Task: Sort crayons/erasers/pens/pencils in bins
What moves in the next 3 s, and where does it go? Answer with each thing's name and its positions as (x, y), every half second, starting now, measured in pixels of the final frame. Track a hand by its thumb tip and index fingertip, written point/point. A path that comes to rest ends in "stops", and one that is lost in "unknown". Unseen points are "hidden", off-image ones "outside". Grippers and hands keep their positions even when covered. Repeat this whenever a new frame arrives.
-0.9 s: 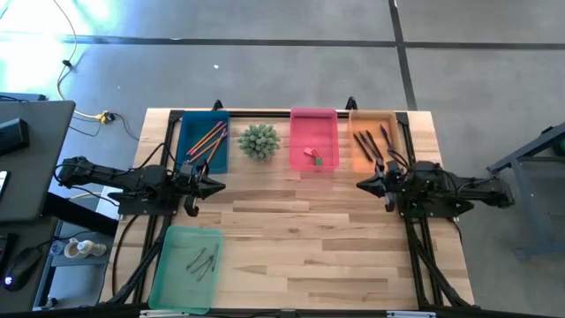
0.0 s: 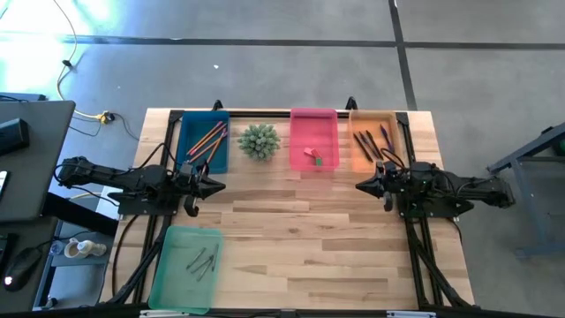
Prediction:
human hand: outside outside outside (0, 276)/(12, 263) (0, 273)/(17, 260) (1, 267)/(20, 250) (1, 268)/(19, 251)

